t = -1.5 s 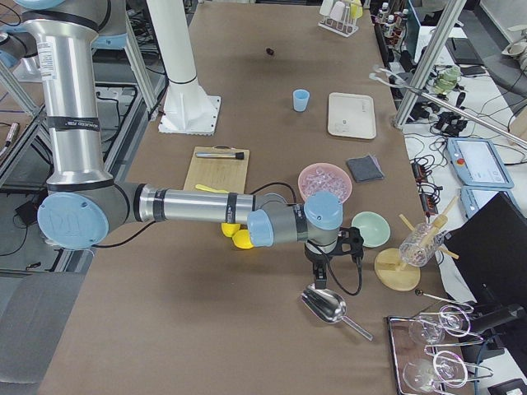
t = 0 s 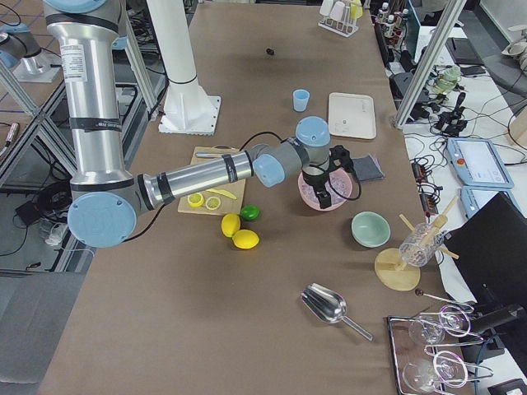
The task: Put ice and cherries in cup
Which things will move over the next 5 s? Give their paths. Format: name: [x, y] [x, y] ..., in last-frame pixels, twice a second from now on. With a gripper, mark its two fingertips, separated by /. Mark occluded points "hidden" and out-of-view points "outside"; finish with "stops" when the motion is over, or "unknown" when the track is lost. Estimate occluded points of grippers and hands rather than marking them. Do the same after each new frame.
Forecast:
clear ice cube: hidden hidden [325, 188] [325, 188] [325, 188] [325, 186] [325, 183] [327, 160] [328, 129] [314, 109] [301, 89]
robot's right gripper: [312, 185]/[323, 206] [305, 167]/[316, 185] [311, 170]/[322, 186] [313, 175]/[323, 189] [315, 178]/[323, 189] [318, 177]/[322, 185] [318, 181]/[321, 186] [327, 165]/[329, 169] [325, 122]/[326, 126] [305, 89]/[306, 92] [300, 83]/[300, 86]

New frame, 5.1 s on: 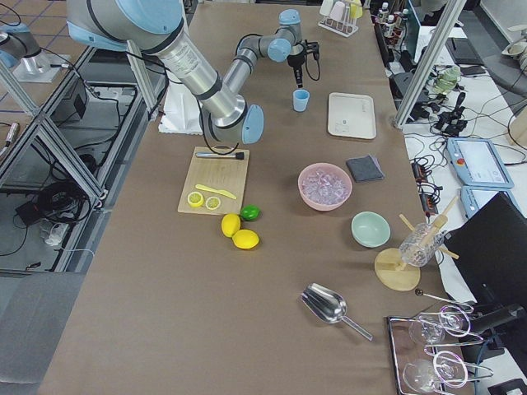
clear ice cube: [324, 197] [324, 197] [324, 197] [324, 197] [324, 197] [324, 197] [324, 197] [324, 197] [324, 196] [327, 189] [316, 141]
robot's right gripper: [300, 84]/[300, 87] [300, 83]/[301, 90] [302, 92]/[305, 104] [311, 133]/[318, 146] [316, 169]/[326, 182] [320, 185]/[332, 196] [319, 187]/[331, 198] [317, 188]/[327, 198] [318, 193]/[323, 198] [323, 185]/[327, 188] [318, 137]/[321, 141]

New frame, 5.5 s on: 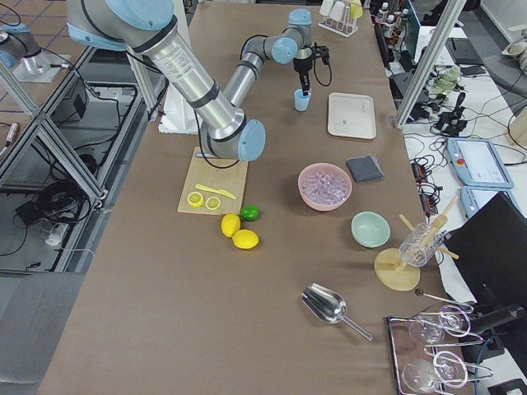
robot's right gripper: [305, 93]/[306, 96] [300, 86]/[301, 90] [299, 87]/[300, 91] [299, 85]/[301, 93] [306, 99]/[311, 113] [326, 147]/[336, 160] [330, 175]/[342, 184] [332, 186]/[346, 191] [332, 190]/[347, 193] [335, 190]/[343, 192] [331, 182]/[343, 187]

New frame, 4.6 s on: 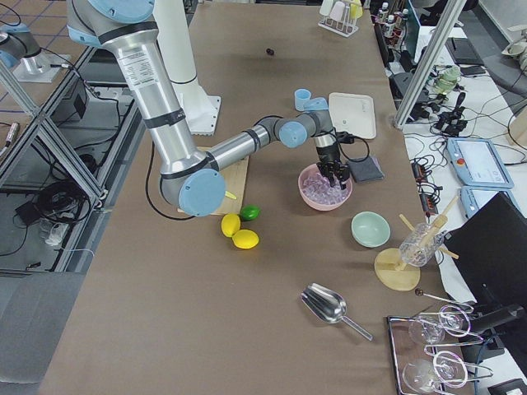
robot's right gripper: [334, 187]/[344, 189] [330, 182]/[342, 187] [329, 185]/[339, 190] [327, 188]/[336, 192] [327, 190]/[335, 193] [326, 190]/[334, 194] [330, 184]/[333, 186] [327, 186]/[332, 189] [322, 187]/[333, 192] [324, 190]/[333, 193] [326, 193]/[332, 195]

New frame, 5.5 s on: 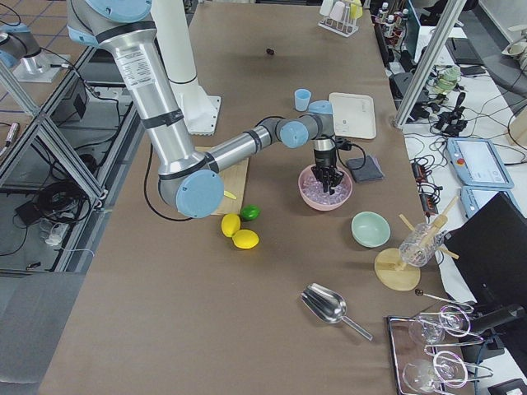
clear ice cube: [330, 192] [330, 192] [332, 193] [327, 160] [321, 126] [313, 116] [306, 106] [303, 98] [301, 90] hidden hidden
robot's right gripper: [326, 192]/[332, 194] [327, 191]/[334, 194] [329, 191]/[336, 194] [331, 174]/[336, 176] [316, 118]/[320, 121] [302, 102]/[302, 105] [305, 107]/[303, 111] [306, 89]/[305, 94] [303, 85]/[303, 89] [305, 86]/[305, 93] [310, 93]/[311, 107]

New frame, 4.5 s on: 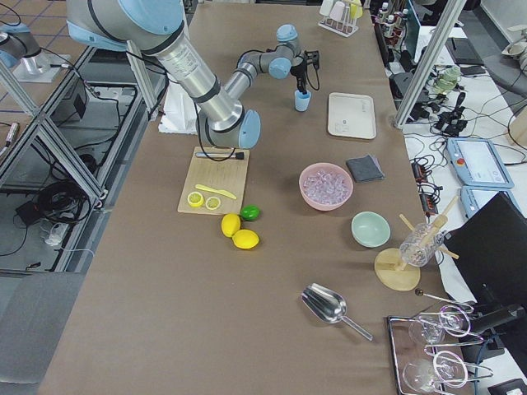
robot's left gripper: outside outside outside outside outside outside outside [299, 13]/[296, 19] [289, 34]/[286, 41] [283, 41]/[279, 48] [275, 44]/[271, 49]
robot's right gripper: [305, 86]/[305, 93] [310, 94]/[311, 107] [311, 144]/[319, 161] [310, 181]/[323, 201] [285, 226]/[297, 251] [276, 244]/[286, 271] [273, 256]/[281, 285] [275, 259]/[282, 289] [283, 253]/[288, 284] [285, 248]/[288, 278] [289, 244]/[292, 274]

